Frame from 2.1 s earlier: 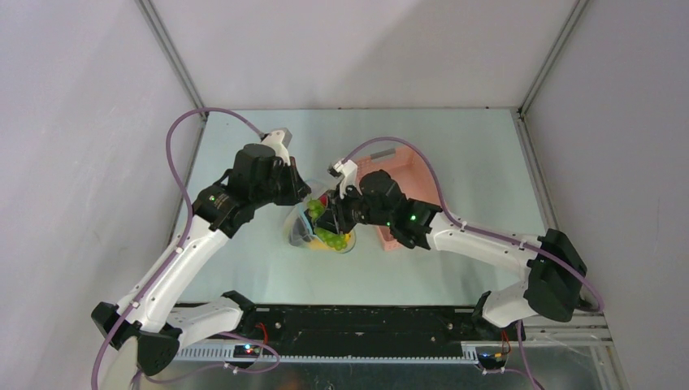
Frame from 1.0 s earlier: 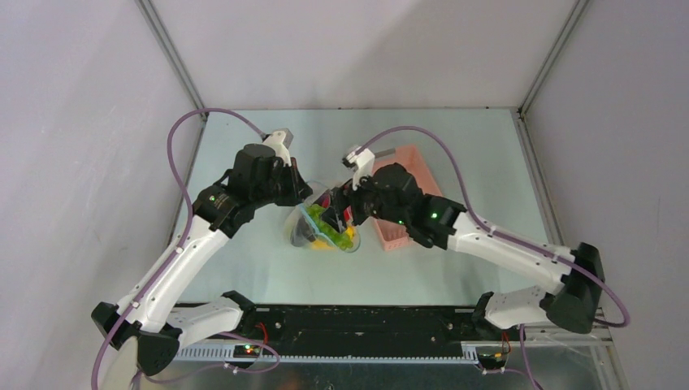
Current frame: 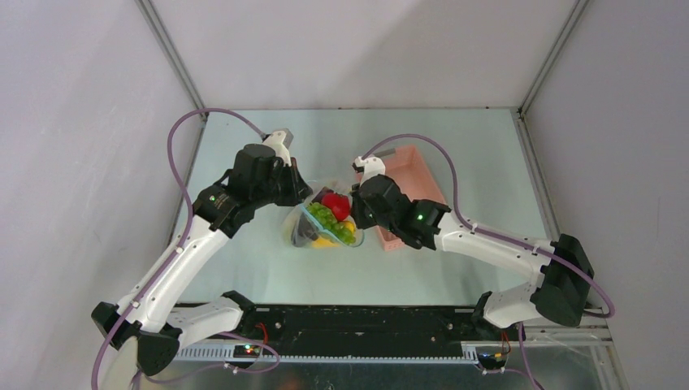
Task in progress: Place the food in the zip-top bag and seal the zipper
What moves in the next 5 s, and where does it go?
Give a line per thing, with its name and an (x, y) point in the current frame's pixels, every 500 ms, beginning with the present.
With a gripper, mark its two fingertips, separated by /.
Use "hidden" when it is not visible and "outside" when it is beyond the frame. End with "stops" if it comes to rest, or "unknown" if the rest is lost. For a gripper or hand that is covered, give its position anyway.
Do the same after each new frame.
clear zip-top bag with blue zipper: (323, 218) (329, 213) (346, 229) (347, 236) (344, 237) (340, 223) stops
green grapes: (331, 223) (335, 219) (360, 237) (360, 248) (359, 256) (351, 246) (348, 244) (351, 244) (359, 243) (356, 244) (351, 244)
red tomato: (335, 206) (334, 197) (331, 225) (332, 229) (335, 227) (334, 214) (331, 211) (329, 215) (329, 219) (330, 218) (331, 214)
purple eggplant: (305, 228) (312, 229) (327, 239) (328, 243) (328, 242) (334, 231) stops
yellow banana: (322, 240) (327, 237) hidden hidden (320, 209) (321, 189) (317, 189) (317, 199) (314, 202) (317, 201) (320, 195)
left gripper: (311, 192)/(309, 196) (314, 196)/(311, 200) (346, 212)/(342, 217) (339, 209)/(339, 221) (301, 186)/(324, 205) (310, 171)/(325, 202) (313, 179)/(312, 213) (320, 192)/(310, 220) (321, 203)/(313, 214) (325, 202)/(322, 212) (326, 199)/(325, 204)
right gripper: (353, 215)/(357, 226) (350, 198)/(354, 208) (332, 196)/(336, 202) (336, 204)/(340, 208) (342, 204)/(345, 207) (338, 196)/(341, 199) (335, 192)/(338, 195) (331, 195)/(334, 198) stops

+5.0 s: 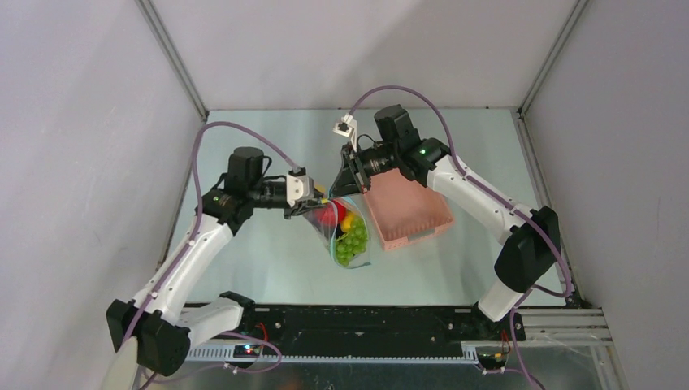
clear zip-top bag with blue zipper: (338, 225) (339, 222) (333, 202) (329, 209) (328, 214) (331, 215) (331, 216) stops
green grapes: (351, 243) (351, 241) (344, 216) (351, 217) (357, 220) (360, 222) (360, 223) (358, 224) (358, 225) stops
red tomato: (331, 213) (334, 212) (323, 188) (325, 200) (327, 209) (330, 210) (330, 210) (328, 211) (329, 212) stops
purple eggplant: (331, 229) (333, 228) (314, 209) (318, 222) (322, 232) (325, 234) stops
yellow banana: (320, 194) (321, 191) hidden hidden (288, 216) stops
small yellow-orange fruit: (347, 221) (350, 220) (344, 195) (343, 202) (345, 207) (349, 208) (349, 211) (348, 212) stops
left gripper: (326, 198)/(325, 204) (327, 196)/(326, 200) (322, 170)/(320, 173) (327, 182)/(325, 185) (331, 190)/(329, 193) (332, 192)/(329, 195) (331, 192)/(329, 195) (331, 193)/(328, 196) (331, 194)/(328, 197) stops
right gripper: (328, 194)/(332, 197) (329, 194)/(333, 197) (355, 197)/(364, 180) (352, 193)/(358, 173) (345, 190)/(348, 171) (332, 192)/(332, 179) (330, 191)/(330, 184) (329, 191)/(328, 187) (323, 194)/(323, 190) (326, 196)/(326, 192) (332, 199)/(332, 194)

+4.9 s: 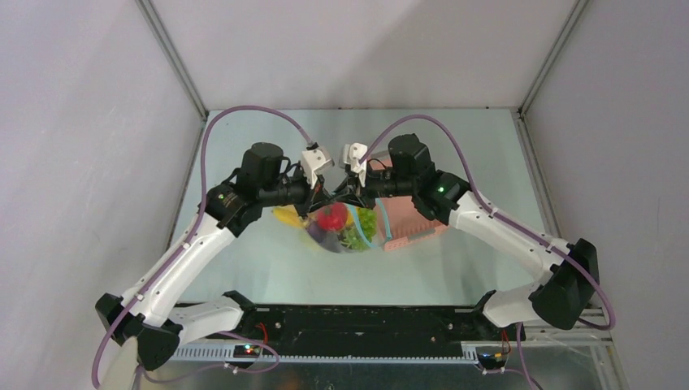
left gripper: (334, 198)/(332, 201) (335, 198)/(333, 201) (333, 194)/(331, 197) (334, 193)/(332, 196) (335, 195)/(333, 198) (332, 189)/(338, 205) (339, 199)/(337, 208) (340, 200)/(339, 205) (338, 199)/(338, 203) (340, 192)/(342, 202) (341, 191)/(344, 214)

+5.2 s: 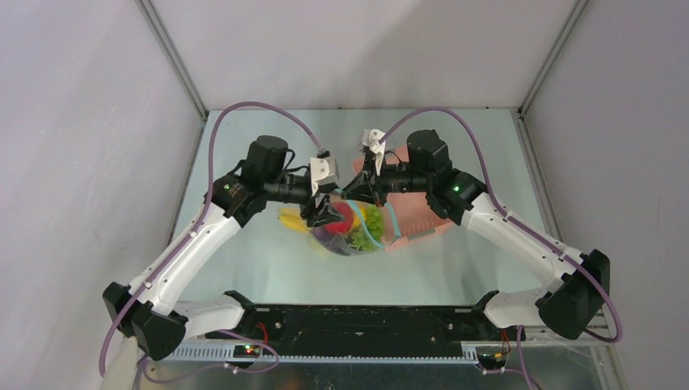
left gripper: (341, 192)/(344, 219) (346, 201)/(346, 209) (347, 205)/(347, 209) (345, 204)/(344, 207) (345, 202)/(344, 205) (345, 202)/(343, 206) (342, 199)/(340, 203) (342, 200)/(340, 203) stops
right gripper: (341, 197)/(341, 193) (341, 199)/(341, 195) (343, 200)/(343, 196) (340, 199)/(340, 194) (342, 198)/(342, 194) (349, 205)/(349, 201) (355, 212)/(355, 206) (351, 211)/(351, 202) (346, 207)/(347, 198) stops

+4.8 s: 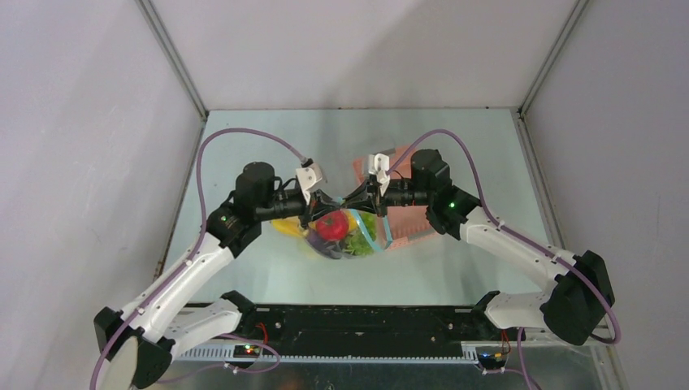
red tomato: (332, 225) (332, 225) (334, 226) (338, 233) (339, 237) (339, 237) (338, 236) (337, 236) (337, 230) (349, 236) (341, 233)
purple eggplant: (324, 245) (324, 245) (325, 245) (329, 248) (332, 251) (332, 251) (330, 251) (329, 250) (329, 247) (339, 251) (333, 250)
yellow banana: (290, 227) (290, 228) (291, 228) (294, 229) (296, 229) (295, 229) (294, 229) (294, 230) (294, 230) (305, 229) (299, 228)
small yellow-orange fruit: (350, 221) (350, 221) (352, 222) (355, 228) (356, 232) (356, 232) (355, 232) (354, 231) (355, 225) (366, 231) (359, 231)
left gripper: (340, 205)/(339, 208) (340, 205)/(339, 208) (340, 204)/(339, 207) (342, 200)/(343, 209) (345, 200)/(347, 213) (348, 203)/(350, 212) (350, 209)/(349, 213) (347, 208)/(346, 211) (344, 201)/(343, 204) (335, 191)/(334, 194) (338, 193)/(339, 227)
right gripper: (341, 207)/(343, 200) (342, 208)/(343, 203) (345, 210)/(346, 206) (349, 215)/(349, 210) (350, 218)/(350, 214) (349, 219)/(350, 214) (349, 219)/(349, 214) (347, 218)/(348, 213) (355, 216)/(355, 211) (370, 224)/(369, 221) (357, 222)/(357, 218)

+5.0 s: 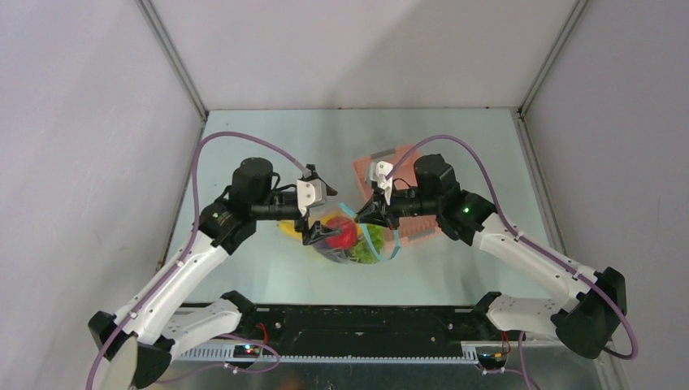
clear zip-top bag with blue zipper: (340, 235) (337, 237) (336, 237) (334, 236) (332, 234) (338, 233) (351, 234) (360, 233) (345, 231) (337, 231) (331, 238)
green grapes: (366, 246) (363, 246) (363, 245) (363, 244) (362, 239) (367, 238) (376, 238) (381, 241) (365, 237) (356, 234) (353, 237)
red tomato: (340, 233) (335, 236) (334, 236) (334, 235) (332, 232) (336, 230) (344, 229) (352, 228) (333, 225) (323, 225) (320, 230)
purple eggplant: (333, 250) (326, 249) (326, 249) (326, 248) (325, 247) (329, 247) (342, 247) (350, 248) (336, 245) (327, 243) (327, 252)
yellow banana: (298, 228) (294, 228) (294, 229) (292, 229) (290, 234) (296, 235) (312, 234) (325, 232) (315, 232) (307, 234) (304, 248)
small yellow-orange fruit: (358, 231) (354, 232) (354, 231) (353, 231) (351, 227) (355, 224) (364, 225) (371, 227) (354, 226) (343, 225) (340, 226)
left gripper: (338, 193)/(340, 231) (341, 201)/(339, 232) (343, 205)/(342, 224) (344, 214)/(343, 218) (338, 210)/(337, 214) (335, 210)/(334, 213) (333, 212)/(332, 216) (326, 195)/(330, 224) (324, 181)/(329, 222) (325, 191)/(322, 229) (328, 202)/(324, 226)
right gripper: (355, 222)/(355, 218) (345, 223)/(345, 219) (344, 222)/(344, 218) (344, 222)/(344, 218) (346, 220)/(346, 216) (358, 221)/(358, 216) (370, 223)/(370, 219) (377, 224)/(377, 219) (356, 220)/(355, 216) (341, 218)/(339, 215) (339, 219)/(337, 215)

